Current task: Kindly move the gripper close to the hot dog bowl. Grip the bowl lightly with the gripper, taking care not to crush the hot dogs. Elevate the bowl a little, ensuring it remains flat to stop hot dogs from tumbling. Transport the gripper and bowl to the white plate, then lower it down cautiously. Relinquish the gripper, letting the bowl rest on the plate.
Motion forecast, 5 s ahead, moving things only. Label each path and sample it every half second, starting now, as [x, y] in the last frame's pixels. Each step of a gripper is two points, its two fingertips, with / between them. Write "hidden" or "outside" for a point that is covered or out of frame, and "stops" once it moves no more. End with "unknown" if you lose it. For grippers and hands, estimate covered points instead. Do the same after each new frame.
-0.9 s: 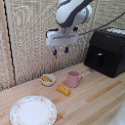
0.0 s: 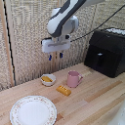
white bowl with hot dogs: [48, 80] [48, 80] [48, 80] [48, 80] [49, 78] [47, 76] [45, 65] [42, 56] [36, 60] [30, 69] [28, 85]
gripper: [61, 58]/[51, 59] [61, 64]/[52, 66] [60, 71]/[51, 74] [60, 78]/[51, 80] [57, 79]/[53, 80] [54, 76]/[53, 76] [52, 63]/[52, 63] [49, 55]/[48, 55] [42, 58]/[42, 58] [37, 66]/[36, 66] [33, 79]/[33, 80]

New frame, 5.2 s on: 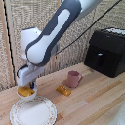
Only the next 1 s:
white bowl with hot dogs: [27, 92] [30, 105] [31, 109]
gripper: [33, 86]/[32, 86] [35, 99]/[35, 100] [36, 105]/[36, 106]

